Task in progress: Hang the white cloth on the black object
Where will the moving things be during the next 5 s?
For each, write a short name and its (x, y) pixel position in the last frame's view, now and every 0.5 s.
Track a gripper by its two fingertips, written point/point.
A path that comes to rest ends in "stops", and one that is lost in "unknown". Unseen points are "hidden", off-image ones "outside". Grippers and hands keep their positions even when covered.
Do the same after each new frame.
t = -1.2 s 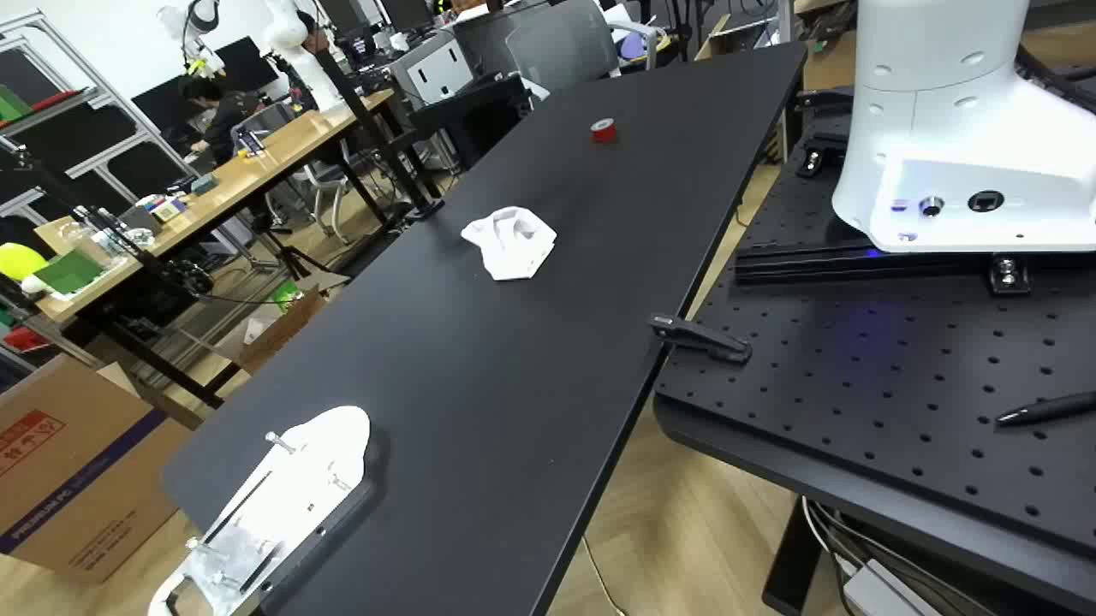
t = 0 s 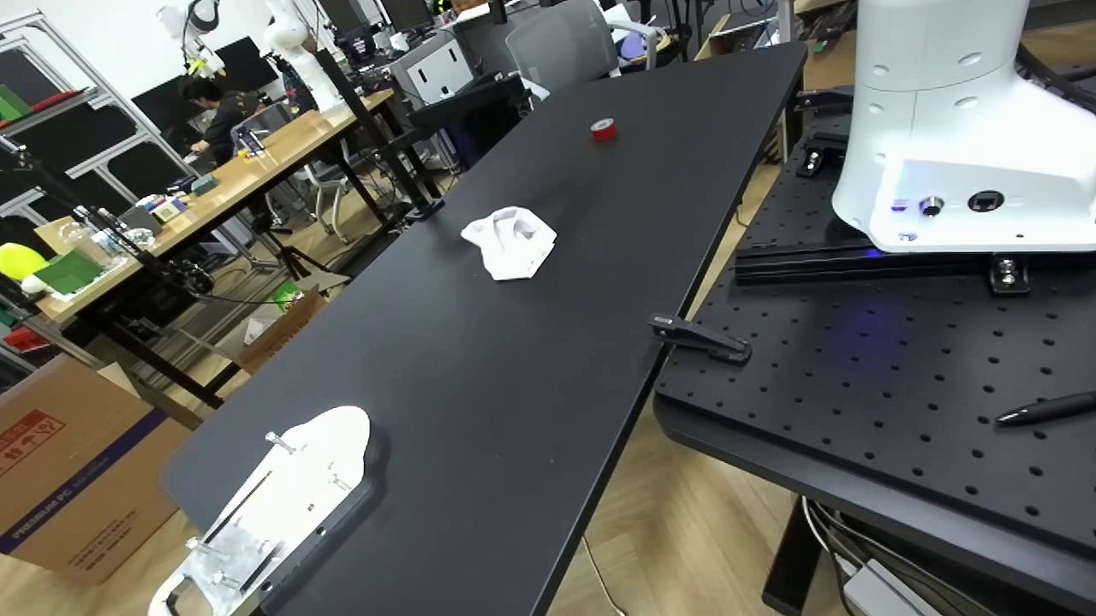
white cloth: (510, 243) (510, 243) (510, 243) (510, 243) (510, 243) (510, 243) (512, 244) (511, 243) (494, 204) (470, 143) (452, 55)
black robot gripper: outside (479, 100)/(531, 79) (453, 166)/(505, 140) (440, 216)/(489, 187) (438, 238)/(486, 209) (447, 242)/(496, 213) (463, 242)/(499, 221) (471, 227)/(484, 221) (459, 173)/(464, 171) (440, 106)/(445, 103) outside

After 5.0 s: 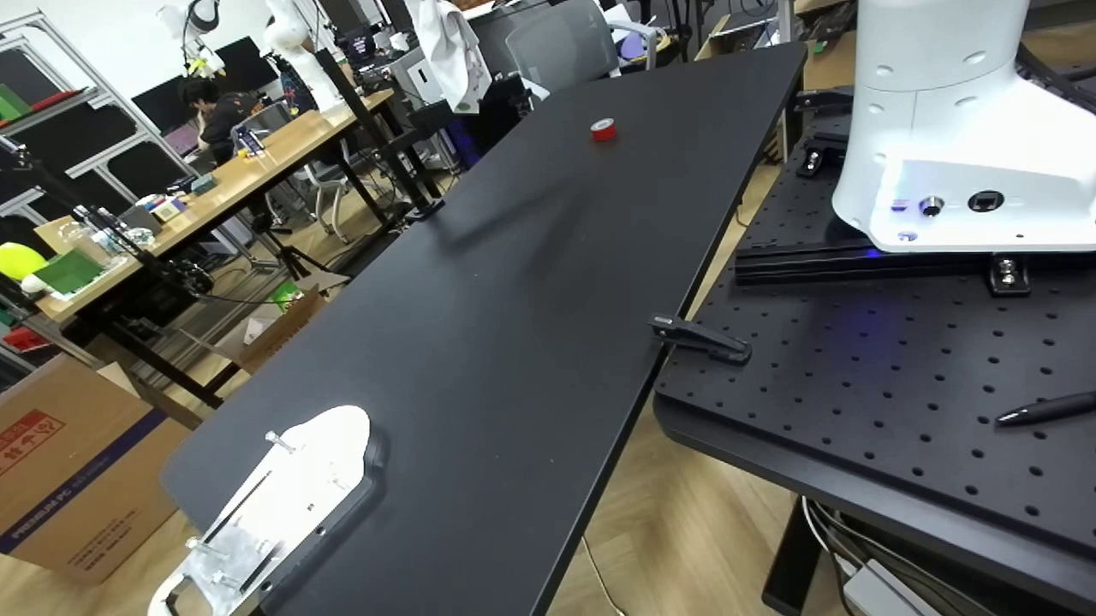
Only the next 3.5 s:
white cloth: (452, 55) (474, 27) (488, 30) (485, 36) (488, 53) (502, 77) (513, 92) (515, 99)
black robot gripper: outside outside outside outside outside (473, 40)/(480, 38) (484, 60)/(491, 57) (486, 70)/(506, 62)

